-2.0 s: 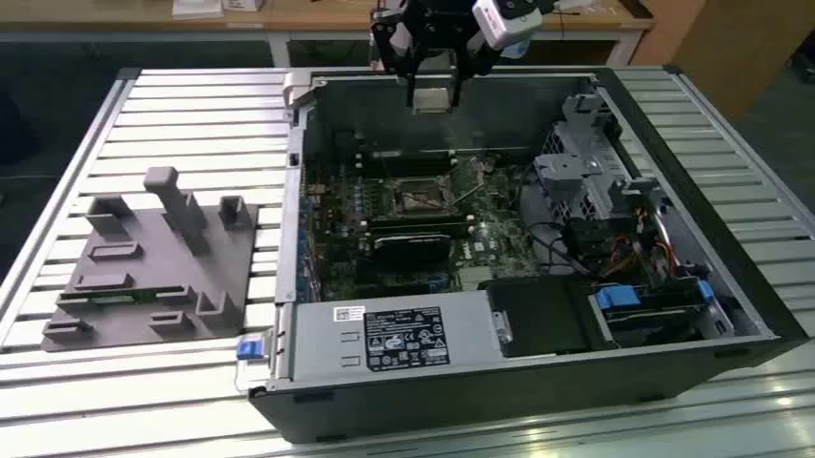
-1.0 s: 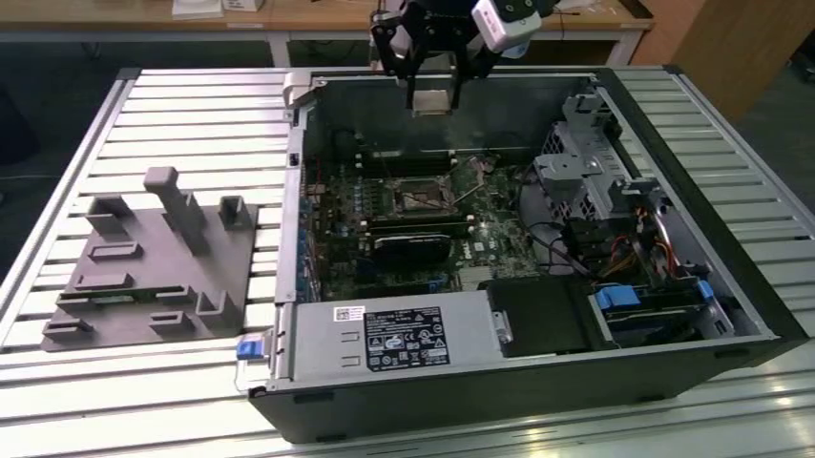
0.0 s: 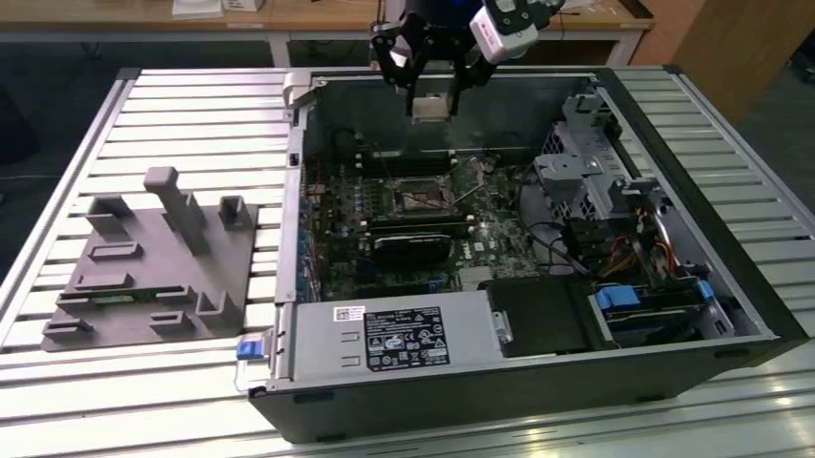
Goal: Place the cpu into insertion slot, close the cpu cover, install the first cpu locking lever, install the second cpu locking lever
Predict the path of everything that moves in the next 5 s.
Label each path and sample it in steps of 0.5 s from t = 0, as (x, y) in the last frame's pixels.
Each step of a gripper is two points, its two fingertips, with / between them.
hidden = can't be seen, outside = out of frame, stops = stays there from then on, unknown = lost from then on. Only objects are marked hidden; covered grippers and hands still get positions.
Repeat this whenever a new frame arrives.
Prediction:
square silver CPU: (430, 109) (430, 114) (429, 119) (428, 125) (427, 130) (427, 136) (426, 141) (426, 147) (425, 152) (424, 157) (423, 162)
gripper: (449, 121)/(413, 121) (448, 126)/(413, 126) (447, 130)/(412, 131) (446, 136)/(412, 136) (445, 141)/(411, 142) (444, 147)/(410, 147) (443, 152)/(410, 152) (442, 156)/(409, 157) (441, 161)/(409, 162) (440, 166)/(408, 167) (439, 170)/(408, 170)

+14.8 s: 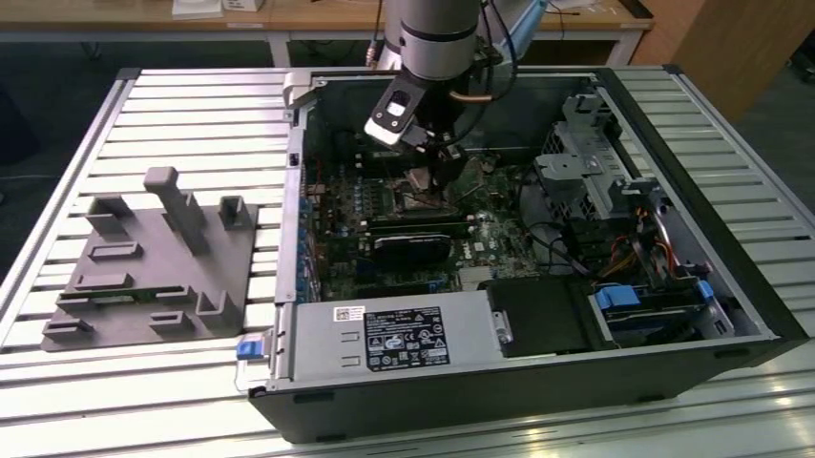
gripper: (437, 197)/(424, 176) (436, 199)/(425, 177) (434, 201)/(427, 178) (433, 203)/(428, 180) (435, 204)/(430, 181) (435, 206)/(430, 183) (432, 207)/(427, 185) (428, 208)/(423, 185) stops

